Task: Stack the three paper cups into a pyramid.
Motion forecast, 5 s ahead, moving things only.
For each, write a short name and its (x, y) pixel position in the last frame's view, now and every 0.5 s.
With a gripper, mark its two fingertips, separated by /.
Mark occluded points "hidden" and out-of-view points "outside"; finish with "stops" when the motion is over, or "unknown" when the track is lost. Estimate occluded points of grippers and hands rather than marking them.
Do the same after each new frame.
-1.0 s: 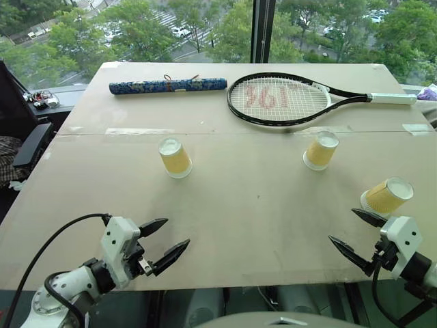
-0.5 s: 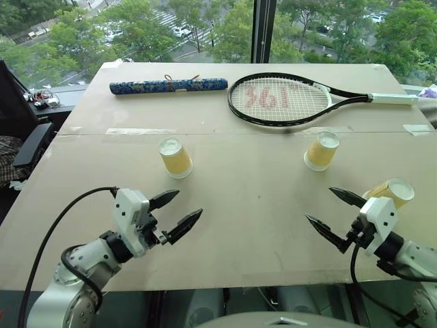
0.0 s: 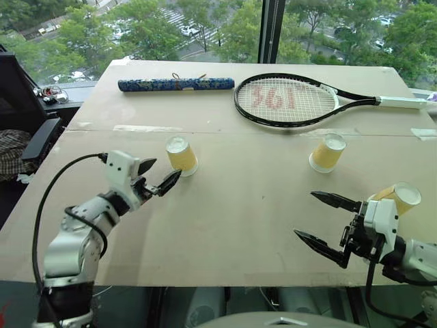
yellow paper cup: (182, 156) (203, 162) (230, 168) (243, 175) (245, 178) (248, 180) (247, 180) (246, 181) (246, 181) (245, 181) (243, 181)
yellow paper cup: (393, 201) (393, 201) (393, 201) (393, 201) (393, 201) (393, 201) (383, 196) (338, 187) (286, 181) (280, 182) (274, 184)
left gripper: (157, 159)/(182, 169) (194, 158)/(213, 168) (231, 160)/(244, 169) (246, 170)/(255, 187) (245, 181)/(252, 210) (244, 193)/(248, 232) (256, 190)/(265, 235) (230, 184)/(246, 222) (192, 199)/(207, 229) (189, 198)/(204, 229) (185, 198)/(201, 229)
right gripper: (310, 193)/(294, 230) (314, 195)/(294, 230) (318, 196)/(295, 230) (345, 195)/(317, 221) (388, 192)/(351, 208) (430, 189)/(384, 195) (404, 183)/(370, 186) (352, 172)/(327, 183) (294, 162)/(275, 182) (285, 162)/(268, 185) (276, 161)/(260, 188)

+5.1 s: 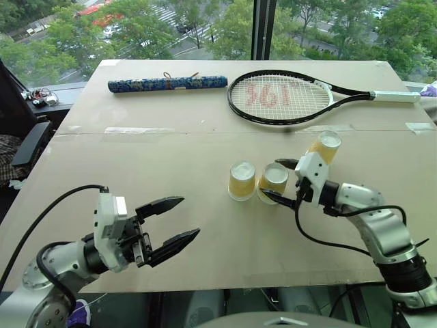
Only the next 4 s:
yellow paper cup: (323, 150) (323, 150) (323, 150) (311, 146) (281, 135) (267, 153) (263, 161) stops
left gripper: (184, 198)/(200, 229) (190, 194)/(205, 225) (194, 187)/(209, 219) (193, 187)/(206, 221) (181, 195)/(193, 230) (174, 201)/(186, 236) (172, 198)/(186, 232) (170, 191)/(189, 215) (168, 195)/(189, 215)
right gripper: (274, 161)/(259, 189) (310, 125)/(289, 149) (332, 134)/(309, 147) (318, 133)/(299, 145) (287, 120)/(268, 139) (271, 137)/(255, 159) (267, 139)/(252, 168) (271, 133)/(260, 169) (298, 150)/(287, 187)

